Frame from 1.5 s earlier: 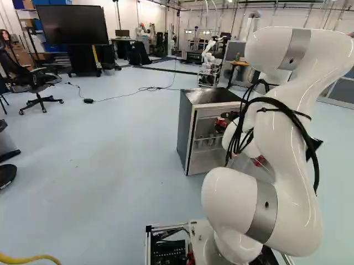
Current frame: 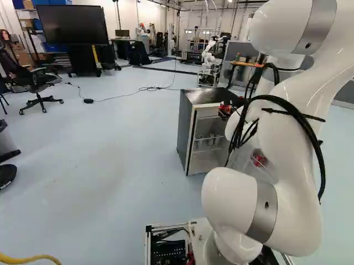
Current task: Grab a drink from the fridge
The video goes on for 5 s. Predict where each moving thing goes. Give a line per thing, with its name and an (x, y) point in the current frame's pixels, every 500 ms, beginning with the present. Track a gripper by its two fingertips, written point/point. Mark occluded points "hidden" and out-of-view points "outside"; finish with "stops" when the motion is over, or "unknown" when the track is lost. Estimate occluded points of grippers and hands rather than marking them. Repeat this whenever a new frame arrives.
red soda can: (225, 110) (225, 104) (225, 98) (223, 98) (221, 98) (218, 98) (218, 98) (219, 95) (218, 93) (217, 95) (216, 96)
robot gripper: (218, 111)/(230, 109) (218, 105)/(230, 103) (218, 98)/(230, 97) (217, 98)/(228, 96) (215, 98)/(226, 96) (213, 98)/(223, 96) (212, 98)/(223, 96) (213, 96)/(224, 93) (213, 94)/(223, 91) (212, 95)/(222, 93) (209, 97)/(223, 93)

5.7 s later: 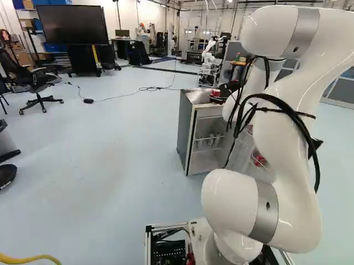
robot gripper: (210, 98)/(228, 93) (218, 95)/(235, 91) (228, 93)/(244, 90) (239, 95)/(255, 92) (252, 98)/(267, 95) (264, 101)/(279, 99) (272, 104)/(287, 103) (278, 107)/(293, 107) (282, 112)/(297, 112) (286, 116)/(301, 117) (291, 121)/(305, 123)

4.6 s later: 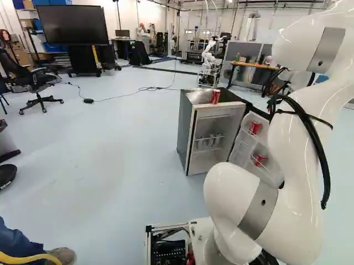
black mini fridge door: (261, 152) (261, 152) (261, 152) (261, 152) (261, 152) (261, 152) (261, 152) (258, 153) (250, 154) (240, 155) (231, 155)
robot gripper: (287, 116)/(301, 118) (292, 122)/(306, 125) (295, 128)/(309, 131) (295, 131)/(310, 134) (293, 131)/(308, 135) (289, 130)/(305, 134) (284, 128)/(301, 132) (278, 124)/(297, 129) (271, 124)/(290, 129) (263, 126)/(283, 130) (257, 128)/(277, 132)

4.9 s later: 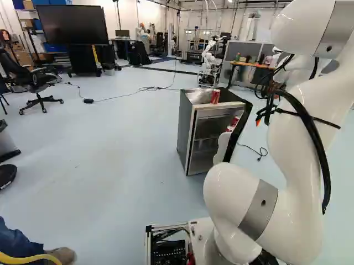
black mini fridge door: (232, 156) (226, 152) (220, 149) (217, 145) (216, 143) stops
robot gripper: (257, 127)/(277, 131) (254, 133)/(275, 135) (252, 138)/(272, 139) (249, 140)/(270, 140) (243, 140)/(264, 139) (232, 141)/(254, 137) (220, 137)/(242, 132) (211, 131)/(231, 125) (207, 126)/(227, 120) (206, 124)/(226, 119) (206, 123)/(226, 118)

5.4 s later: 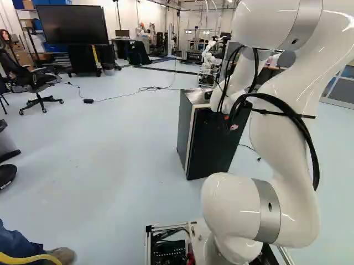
robot gripper: (205, 122)/(226, 118) (205, 122)/(225, 117) (205, 121)/(225, 116) (206, 123)/(226, 118) (207, 127)/(228, 121) (208, 127)/(230, 122) (210, 119)/(231, 115) (210, 106)/(231, 104) (208, 101)/(230, 99) (205, 99)/(227, 98) (204, 99)/(226, 97)

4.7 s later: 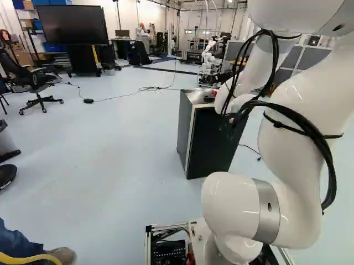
robot gripper: (204, 99)/(226, 97) (205, 99)/(226, 97) (205, 99)/(226, 97) (204, 99)/(225, 97) (203, 98)/(224, 96) (204, 98)/(222, 96) (210, 97)/(220, 96) (211, 91)/(221, 90) (212, 89)/(222, 88) (210, 89)/(220, 88) (207, 89)/(218, 88)

